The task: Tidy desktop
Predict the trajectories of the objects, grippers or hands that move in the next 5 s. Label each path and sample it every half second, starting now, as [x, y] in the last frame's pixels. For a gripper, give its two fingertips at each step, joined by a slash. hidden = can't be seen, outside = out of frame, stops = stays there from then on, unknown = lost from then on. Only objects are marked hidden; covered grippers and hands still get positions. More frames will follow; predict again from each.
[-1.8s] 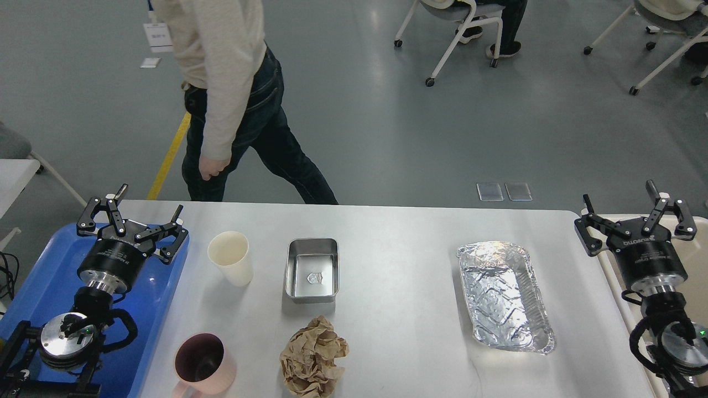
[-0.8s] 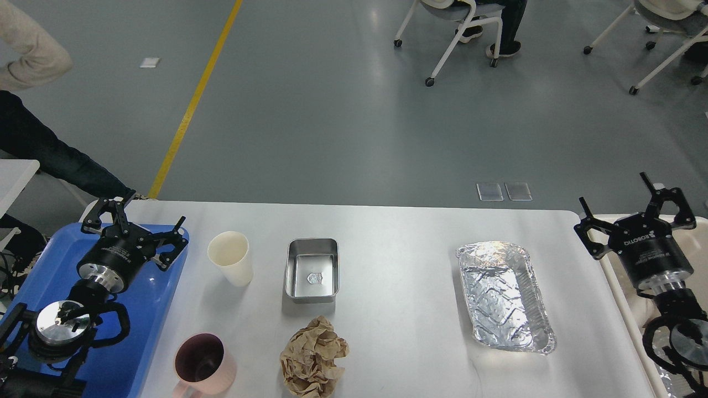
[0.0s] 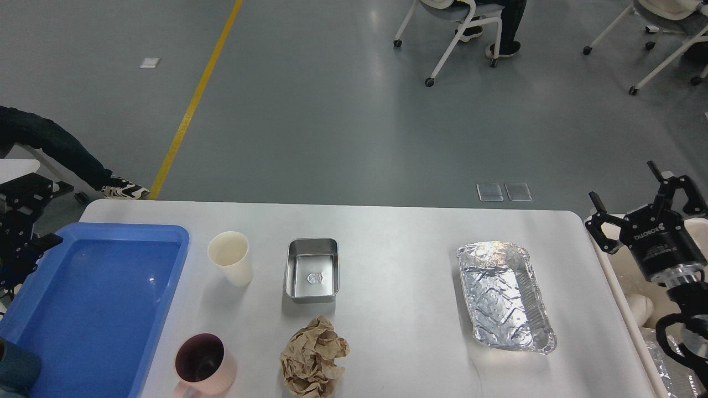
pink mug: [205, 367] [205, 367] [205, 367] [205, 367] [205, 367] [213, 373] [155, 311] [93, 297] [69, 324] [80, 344] [83, 349]
robot's left gripper: [65, 185]/[58, 232] [122, 251]/[81, 275] [143, 271]/[100, 289] [191, 341]/[150, 346] [189, 356]/[174, 357] [198, 364]/[198, 364] [132, 297]/[132, 297] [71, 264]/[71, 264] [40, 322]/[40, 322] [73, 338]/[31, 343] [81, 324]/[30, 328]
robot's right gripper: [647, 156]/[594, 185] [639, 155]/[588, 185] [641, 155]/[590, 185] [649, 153]/[598, 184] [658, 150]/[605, 181] [664, 149]/[609, 179] [663, 149]/[609, 179] [665, 148]/[610, 178] [665, 148]/[610, 178] [667, 148]/[612, 177] [672, 146]/[616, 176]

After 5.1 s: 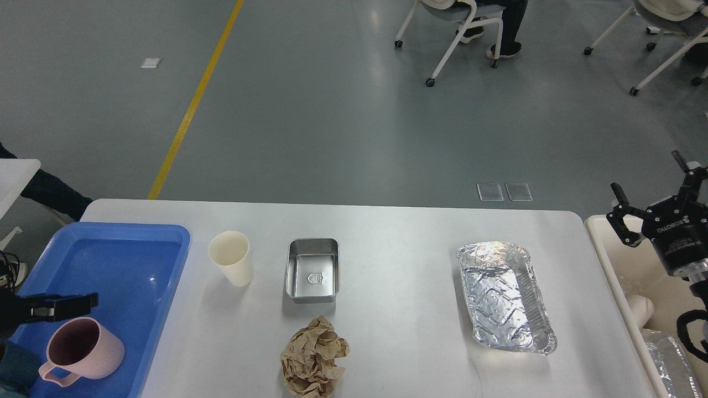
small steel container: [312, 270] [312, 270] [312, 270] [312, 270] [312, 270] [312, 270] [312, 270] [314, 275] [327, 250] [312, 193] [197, 166]
robot's left gripper: [95, 294]/[44, 296] [116, 222]/[68, 219] [164, 210]/[121, 213] [298, 232]/[264, 237] [309, 267]/[276, 275] [303, 272]/[273, 279] [298, 283]/[278, 287] [290, 290]/[290, 290] [298, 274]/[298, 274] [283, 191]/[283, 191] [164, 172]/[164, 172]
robot's right gripper: [672, 146]/[616, 176] [679, 143]/[623, 174] [679, 143]/[623, 174] [681, 142]/[625, 173] [688, 141]/[630, 172] [688, 141]/[630, 172] [694, 140]/[635, 170] [703, 136]/[643, 167] stops

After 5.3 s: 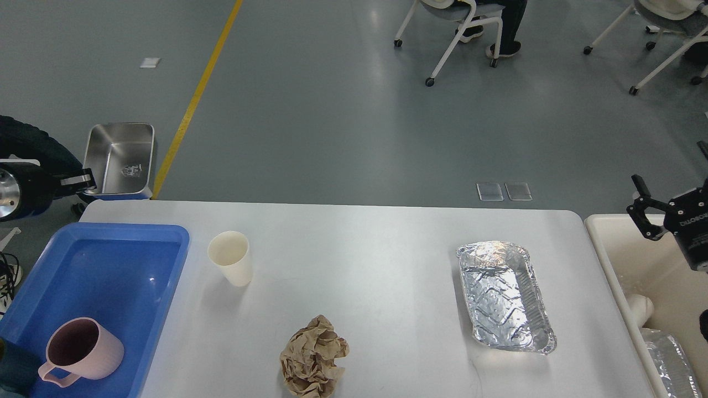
small steel container: [118, 161] [77, 231] [92, 272] [101, 283] stops
robot's left gripper: [79, 180]/[78, 180] [35, 267]/[34, 268] [84, 270]/[41, 288] [104, 185]/[79, 219] [122, 107]/[156, 146] [118, 136]/[162, 166] [111, 159]/[154, 188] [106, 169]/[149, 197] [108, 171]/[150, 199] [114, 174]/[155, 203] [128, 177]/[166, 207]
robot's right gripper: [697, 136]/[637, 167] [698, 138]/[638, 169] [698, 140]/[639, 171] [700, 139]/[640, 171] [691, 143]/[633, 175] [631, 131]/[613, 172] [596, 239]/[631, 250] [658, 279]/outside [630, 306]/[669, 321] [585, 325]/[610, 365] [544, 313]/[558, 358]

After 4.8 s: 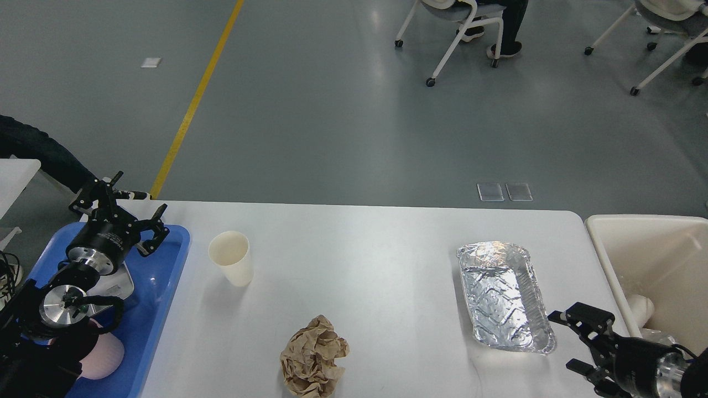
aluminium foil tray: [504, 297] [504, 297] [504, 297] [504, 297] [504, 297] [503, 297] [498, 287] [494, 284] [513, 259] [457, 265] [393, 267]
robot's left gripper: [125, 176]/[163, 205] [128, 176]/[165, 206] [128, 177]/[166, 207] [127, 177]/[164, 208] [127, 179]/[164, 209] [127, 180]/[164, 210] [127, 180]/[164, 210] [126, 180]/[164, 210] [120, 176]/[158, 207] [118, 174]/[156, 205] [110, 173]/[149, 204]
robot's right gripper: [548, 313]/[564, 357] [542, 320]/[553, 366] [518, 311]/[520, 358] [523, 316]/[523, 363] [531, 323]/[533, 361] [521, 328]/[524, 355] [521, 333]/[521, 333] [520, 330]/[520, 330] [553, 292]/[553, 292] [516, 273]/[516, 273] [442, 263]/[442, 263]

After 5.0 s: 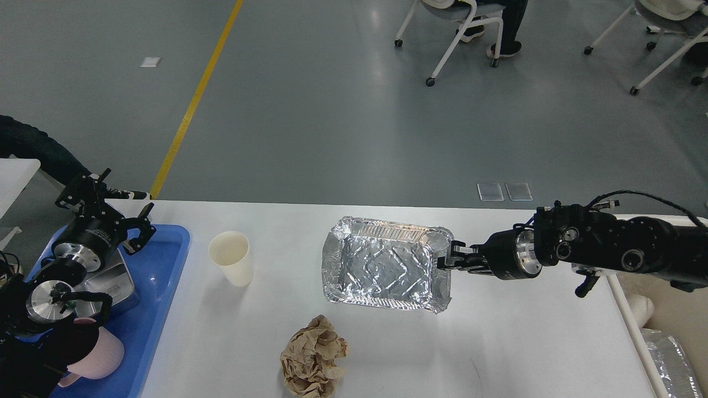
aluminium foil tray: [387, 265] [384, 264] [381, 262] [381, 255] [395, 247] [409, 246] [391, 237] [377, 236] [372, 240] stops
robot's left gripper: [110, 173]/[149, 204] [113, 172]/[151, 203] [107, 171]/[145, 202] [107, 171]/[145, 203] [105, 169]/[144, 201] [104, 169]/[142, 201] [104, 170]/[142, 202] [106, 171]/[143, 204] [90, 150]/[111, 191] [109, 162]/[86, 195] [51, 179]/[6, 198]
robot's right gripper: [439, 263]/[439, 263] [414, 262]/[414, 262] [420, 270]/[420, 270] [428, 230]/[428, 230] [440, 230]/[440, 230] [459, 234]/[459, 234] [449, 253]/[449, 253] [431, 248]/[431, 248] [425, 253]/[425, 253] stops

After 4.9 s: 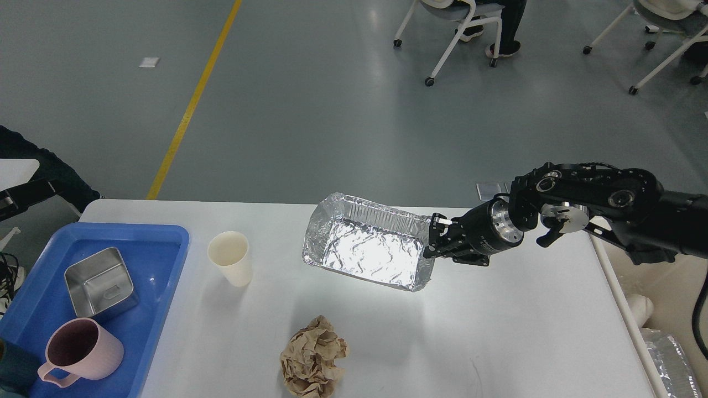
white paper cup: [230, 258] [230, 258] [230, 258] [230, 258] [224, 262] [232, 257] [164, 150] [240, 116] [327, 149] [372, 204] [385, 218]
robot's left gripper: [53, 180]/[9, 200] [89, 190]/[46, 203] [173, 213]/[135, 222] [212, 239]/[181, 244] [204, 253]/[197, 254] [218, 249]/[218, 249] [151, 145]/[151, 145] [181, 73]/[181, 73] [342, 140]/[342, 140] [371, 184]/[370, 183] [386, 213]/[351, 185]
robot's right gripper: [424, 254]/[424, 254] [424, 253]/[424, 253] [426, 251]/[426, 251] [426, 250]/[426, 250] [424, 249]/[424, 249] [422, 247]/[422, 247] [419, 246]/[419, 246] [413, 249]/[413, 249] stops

